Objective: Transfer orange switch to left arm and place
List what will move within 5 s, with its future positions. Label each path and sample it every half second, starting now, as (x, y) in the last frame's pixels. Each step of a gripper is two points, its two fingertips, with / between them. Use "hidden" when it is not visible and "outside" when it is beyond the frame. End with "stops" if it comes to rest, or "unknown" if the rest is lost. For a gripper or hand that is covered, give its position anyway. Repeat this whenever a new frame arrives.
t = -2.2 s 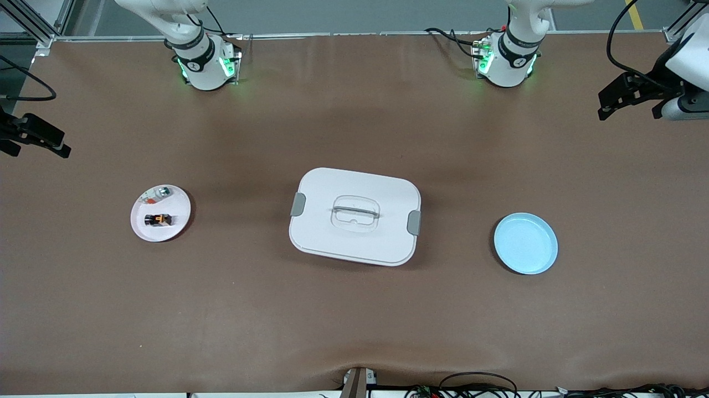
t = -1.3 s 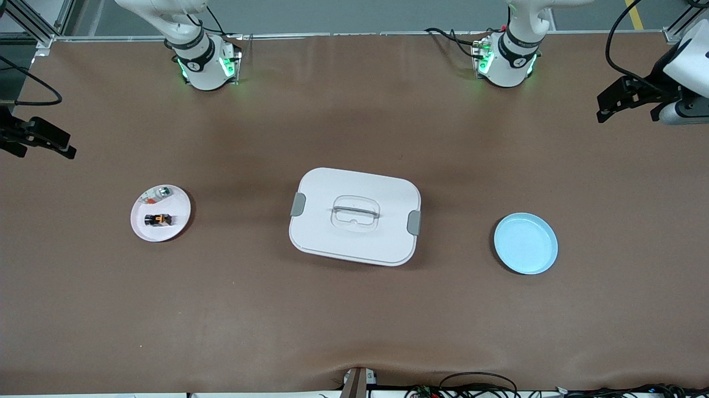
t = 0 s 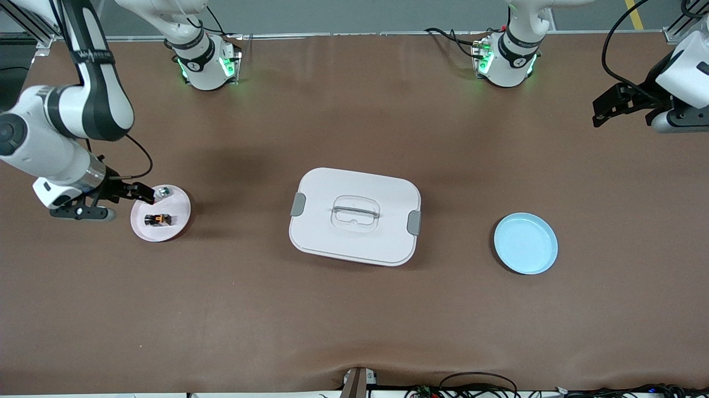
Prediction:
orange and black switch: (158, 220) (158, 220) (158, 220) (158, 220) (158, 220) (158, 220) (158, 220) hidden hidden hidden (214, 157)
robot's left gripper: (596, 123)/(645, 122) (595, 125)/(644, 124) (597, 125)/(645, 124) (597, 125)/(646, 124) (597, 126)/(646, 124) (596, 127)/(645, 126) (596, 128)/(644, 126) (596, 128)/(644, 126) (596, 128)/(644, 126) (593, 128)/(641, 126) (545, 130)/(589, 136)
robot's right gripper: (117, 200)/(150, 201) (122, 212)/(153, 213) (126, 222)/(157, 223) (132, 222)/(162, 223) (140, 219)/(168, 220) (145, 218)/(172, 219) (150, 219)/(171, 218) (144, 220)/(165, 219) (121, 197)/(147, 196) (147, 167)/(173, 171) (201, 143)/(225, 154)

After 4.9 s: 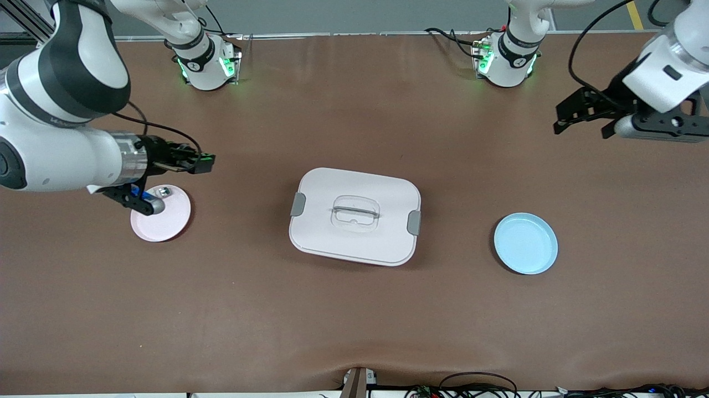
orange and black switch: (203, 160) (263, 148) (327, 141) (367, 138) (380, 137) (383, 136) (383, 136) (383, 136) (383, 136) (383, 136) (406, 153)
robot's left gripper: (558, 130)/(602, 134) (514, 122)/(555, 132) (463, 115)/(501, 132) (426, 115)/(459, 135) (397, 122)/(427, 140) (391, 128)/(418, 142) (379, 132)/(405, 143) (373, 130)/(398, 140) (370, 133)/(393, 142) (369, 135)/(384, 140) (376, 141)/(391, 146)
robot's right gripper: (188, 148)/(212, 158) (256, 130)/(276, 148) (323, 124)/(339, 147) (370, 123)/(381, 149) (384, 121)/(394, 147) stops

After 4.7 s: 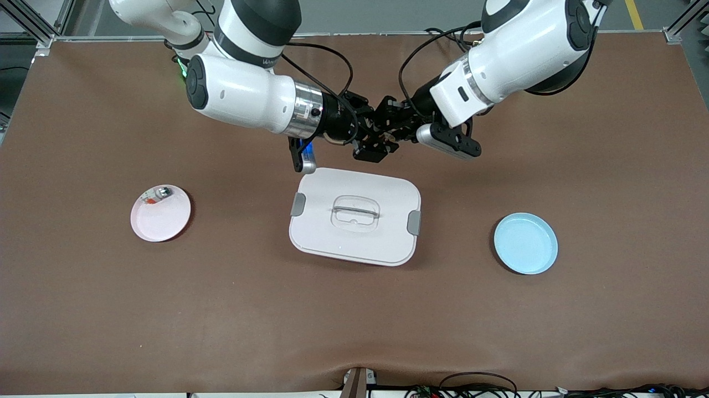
orange and black switch: (383, 136) (419, 162) (454, 188) (488, 206) (516, 218) hidden (527, 230) (524, 234) stops
robot's left gripper: (369, 135)/(384, 140) (384, 148)/(399, 154) (429, 180)/(445, 183) (485, 201)/(501, 208) (514, 211)/(526, 222) (521, 221)/(528, 235) (530, 224)/(532, 237) (528, 229)/(528, 241) (524, 232)/(523, 247) (533, 231)/(543, 260) (537, 228)/(568, 250)
robot's right gripper: (387, 121)/(397, 147) (382, 117)/(396, 152) (362, 124)/(376, 160) (293, 125)/(316, 152) (239, 147)/(272, 159) (158, 174)/(194, 179) (106, 180)/(144, 182) (66, 174)/(107, 174) (41, 156)/(86, 157) (38, 150)/(83, 151) (19, 154)/(66, 156)

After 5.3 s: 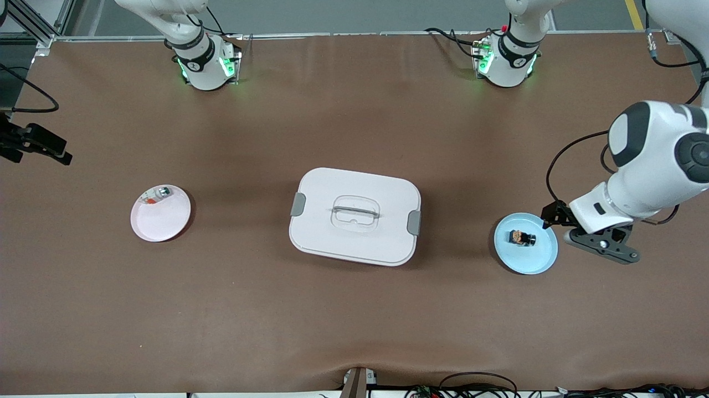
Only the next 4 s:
robot's left gripper: (546, 226)/(584, 240) (562, 203)/(606, 207) (570, 190)/(618, 193) (587, 165)/(636, 165) (589, 150)/(639, 150) (595, 138)/(645, 136) (597, 130)/(646, 128) stops

